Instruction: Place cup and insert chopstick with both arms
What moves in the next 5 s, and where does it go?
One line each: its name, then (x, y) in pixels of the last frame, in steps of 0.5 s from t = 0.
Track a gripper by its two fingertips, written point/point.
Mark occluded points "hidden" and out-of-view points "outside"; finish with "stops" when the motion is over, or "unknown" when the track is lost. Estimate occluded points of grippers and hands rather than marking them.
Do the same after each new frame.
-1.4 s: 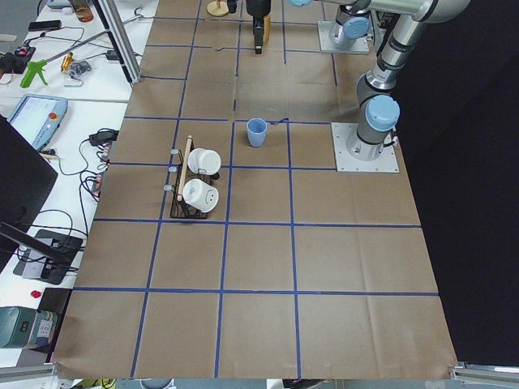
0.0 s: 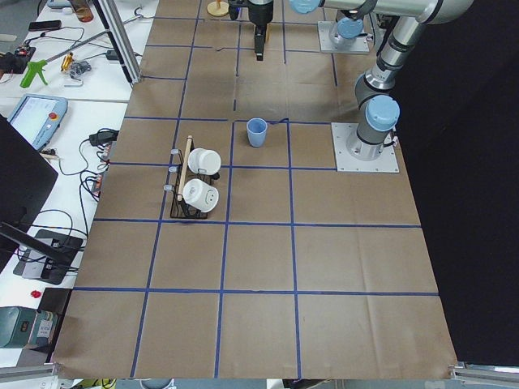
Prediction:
light blue cup: (256, 132) (256, 132) (256, 132) (256, 132) (252, 117) (245, 98) (243, 85) (241, 76) (241, 71) stops
pink chopstick: hidden (256, 15) (256, 15) (256, 15) hidden hidden hidden hidden hidden hidden (226, 15)
left gripper: outside outside (252, 3)/(254, 2) (252, 8)/(254, 7) outside outside outside outside outside outside (217, 2)/(219, 2)
right gripper: (259, 60)/(259, 54) (258, 96)/(258, 90) (257, 125)/(257, 118) (256, 129)/(256, 124) (251, 113)/(251, 109) (245, 92)/(245, 88) (243, 78)/(243, 75) (242, 69)/(242, 65) (242, 61)/(242, 57) (242, 56)/(242, 51) (242, 50)/(242, 44)

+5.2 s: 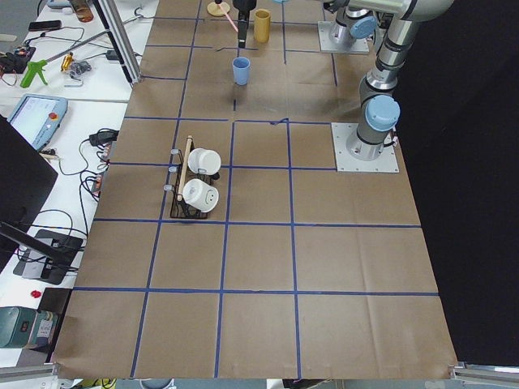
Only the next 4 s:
pink chopstick: (226, 15) (218, 34) (225, 47) (229, 52) (233, 60) stops
left gripper: (217, 2)/(219, 2) (201, 18)/(202, 15) (206, 33)/(208, 31) (213, 41)/(214, 38) (214, 45)/(215, 39) (215, 27)/(215, 22) (219, 6)/(219, 2) stops

